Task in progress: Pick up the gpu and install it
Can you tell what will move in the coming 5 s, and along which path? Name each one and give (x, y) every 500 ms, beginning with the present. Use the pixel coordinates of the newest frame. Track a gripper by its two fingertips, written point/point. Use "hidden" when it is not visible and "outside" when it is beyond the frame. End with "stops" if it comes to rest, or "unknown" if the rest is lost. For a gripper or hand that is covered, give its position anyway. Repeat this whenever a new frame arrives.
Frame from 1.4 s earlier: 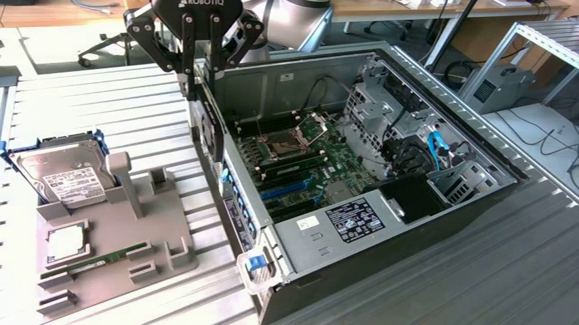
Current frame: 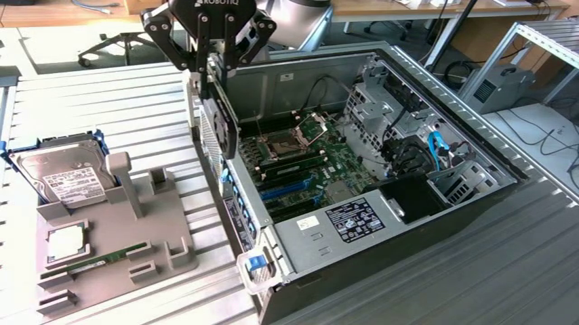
graphics card with fan: (220, 116) (225, 115) (229, 114) (234, 113) (239, 112) (244, 111) (248, 110) (253, 109) (257, 108) (261, 107) (265, 107)
gripper: (219, 93)/(205, 95) (222, 92)/(208, 94) (227, 92)/(213, 93) (231, 91)/(217, 93) (235, 91)/(222, 92) (240, 90)/(226, 91) (244, 89)/(231, 91) (249, 88)/(236, 90) (254, 88)/(241, 89) (257, 87)/(245, 88) (261, 86)/(248, 88)

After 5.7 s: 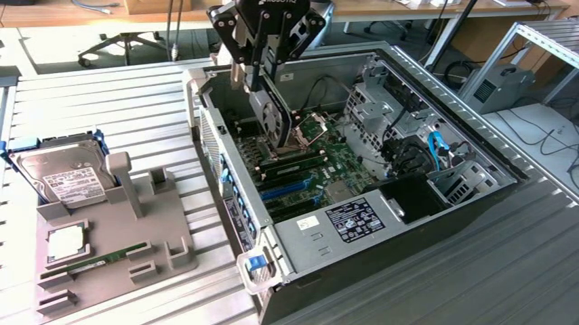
graphics card with fan: (271, 106) (274, 105) (277, 104) (280, 104) (283, 103) (286, 103) (288, 102) (290, 102) (292, 102) stops
gripper: (265, 86)/(253, 87) (269, 85)/(257, 87) (272, 85)/(260, 86) (276, 84)/(264, 85) (278, 84)/(266, 85) (281, 83)/(269, 85) (283, 83)/(271, 84) (285, 83)/(273, 84) (287, 82)/(275, 84) stops

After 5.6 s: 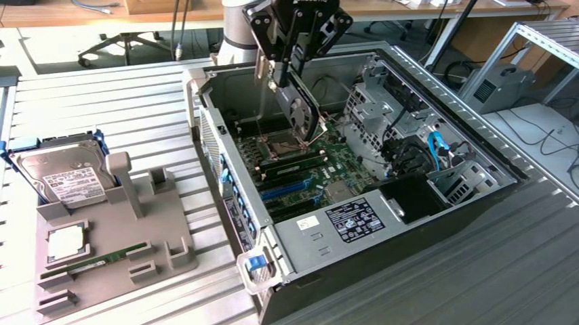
graphics card with fan: (298, 101) (299, 101) (300, 100) (302, 100) (304, 99) (306, 99) (309, 99) (313, 98) (315, 97) stops
gripper: (292, 82)/(280, 83) (293, 81)/(282, 83) (295, 81)/(283, 82) (296, 81)/(285, 82) (298, 81)/(287, 82) (300, 80)/(289, 82) (302, 80)/(291, 81) (306, 79)/(295, 80) (311, 78)/(300, 80) stops

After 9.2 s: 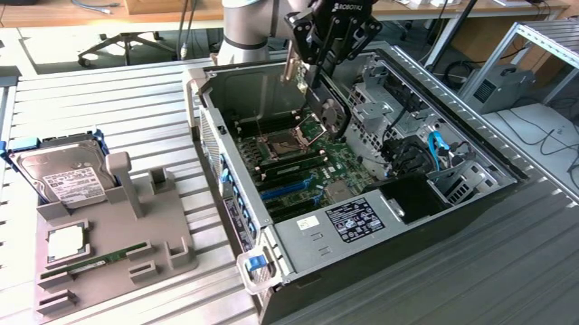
graphics card with fan: (327, 100) (328, 101) (329, 101) (330, 100) (331, 100) (332, 99) (334, 99) (335, 98) (337, 98) stops
gripper: (322, 82)/(312, 84) (323, 83)/(313, 84) (325, 83)/(315, 85) (326, 83)/(316, 85) (327, 83)/(317, 84) (328, 82)/(318, 83) (329, 82)/(319, 83) (330, 82)/(321, 83) (332, 81)/(322, 83) (334, 82)/(324, 83) (336, 82)/(327, 84)

